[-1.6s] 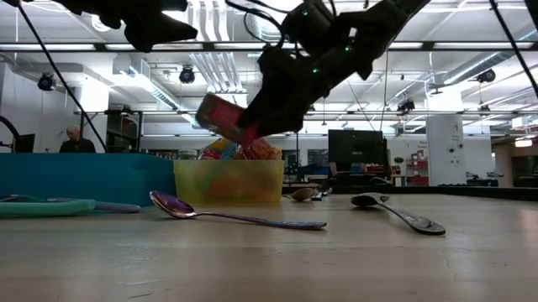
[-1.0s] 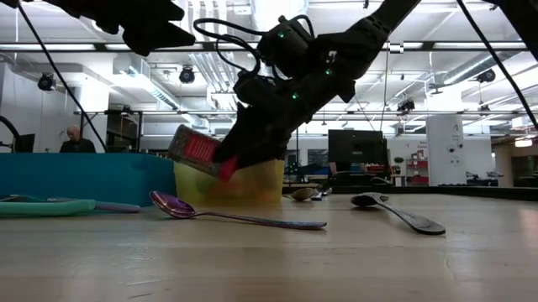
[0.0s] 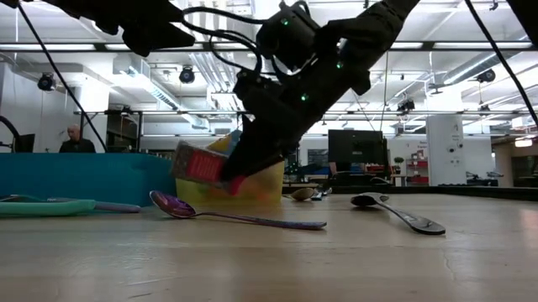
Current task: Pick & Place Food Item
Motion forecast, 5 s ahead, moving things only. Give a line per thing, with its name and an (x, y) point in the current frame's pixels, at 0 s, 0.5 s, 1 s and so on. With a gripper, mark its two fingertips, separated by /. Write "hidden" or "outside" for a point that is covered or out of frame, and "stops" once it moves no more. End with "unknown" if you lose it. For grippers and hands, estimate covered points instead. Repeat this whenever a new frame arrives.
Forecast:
red patterned spice tin: (208, 168) (205, 176) (203, 184) (204, 190) stops
robot's left gripper: (194, 42)/(183, 19) (193, 44)/(182, 23) (193, 45)/(181, 24) (193, 45)/(181, 24) (193, 46)/(181, 25) (191, 50)/(179, 31) (190, 53)/(177, 35) stops
robot's right gripper: (225, 171)/(234, 174) (221, 189)/(231, 189) (221, 190)/(233, 188) (220, 187)/(232, 186) (226, 101)/(235, 115) (309, 19)/(301, 46) outside/(375, 22) outside/(392, 31) (416, 7)/(392, 37) stops

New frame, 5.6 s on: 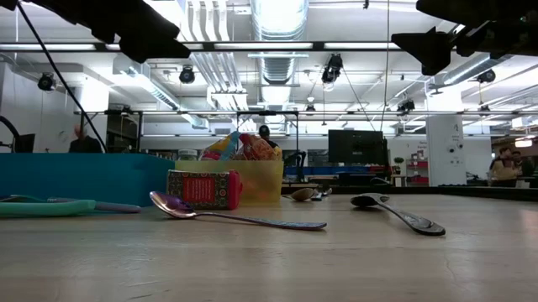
red patterned spice tin: (204, 190) (204, 190) (204, 190) (204, 190) (204, 190) (204, 190) (202, 185) (199, 181) (196, 186) (193, 190) (193, 190)
robot's left gripper: (190, 53)/(178, 34) (207, 35)/(206, 13) (233, 68)/(245, 59) (231, 100)/(250, 89) (218, 121)/(244, 105) (231, 141)/(237, 136) (230, 157)/(229, 157) (216, 183)/(211, 188) (217, 184)/(213, 190) (214, 191)/(212, 196) (213, 191)/(212, 195)
robot's right gripper: (416, 7)/(392, 38) (415, 8)/(392, 38) (415, 9)/(392, 39) (415, 12)/(392, 41) (415, 12)/(392, 41) (415, 15)/(391, 44) stops

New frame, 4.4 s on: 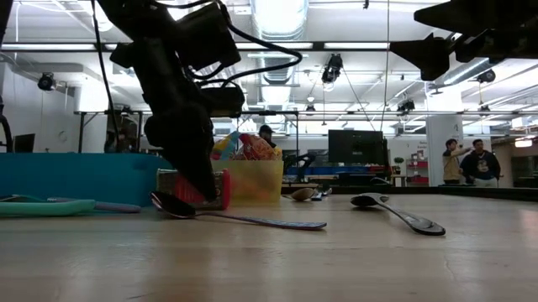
red patterned spice tin: (193, 190) (193, 190) (193, 190) (197, 179) (205, 152) (213, 125) (182, 95) (161, 95) (158, 132) (155, 149) hidden
robot's left gripper: (214, 190)/(212, 196) (213, 191)/(213, 195) (213, 191)/(213, 195) (213, 191)/(213, 195) (220, 183)/(220, 186) (226, 135)/(237, 133) (172, 95)/(198, 99) (152, 92)/(179, 98) (150, 132)/(175, 136) (144, 157)/(168, 158) (141, 168)/(166, 168)

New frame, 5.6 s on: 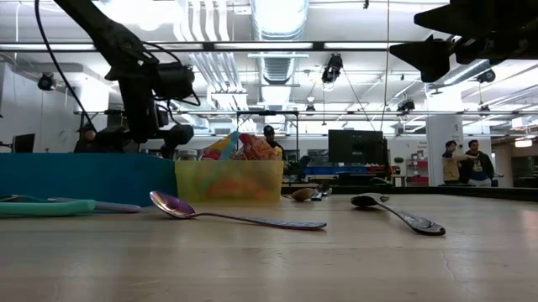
robot's left gripper: (138, 170)/(168, 170) (139, 168)/(173, 167) (148, 155)/(182, 153) (160, 138)/(193, 131) (195, 103)/(222, 91) (219, 55)/(233, 29) (242, 71)/(245, 48) (238, 84)/(235, 52) (245, 74)/(246, 37) stops

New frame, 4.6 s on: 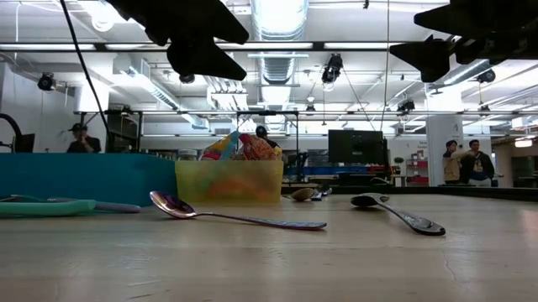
robot's right gripper: (414, 21)/(390, 49) (414, 21)/(390, 49) (413, 17)/(390, 53) (402, 29)/(388, 66) (427, 40)/(432, 79) outside outside outside outside outside outside

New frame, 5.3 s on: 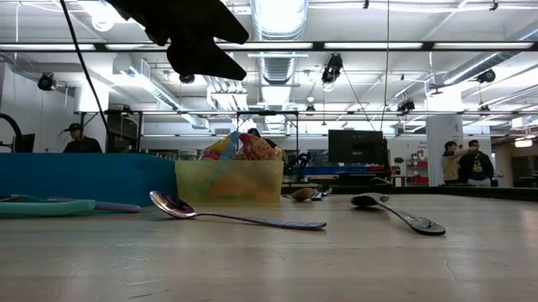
brown and orange snack bag: hidden hidden (514, 86) (446, 84) (381, 109) (316, 135) (254, 155) (215, 173) (209, 189) stops
robot's right gripper: outside outside (530, 99)/(534, 104) (438, 92)/(442, 95) (373, 93)/(376, 96) (311, 134)/(313, 137) (249, 163)/(252, 166) (206, 183)/(210, 185) (201, 184)/(213, 189) (204, 173)/(220, 181) (239, 120)/(252, 133)

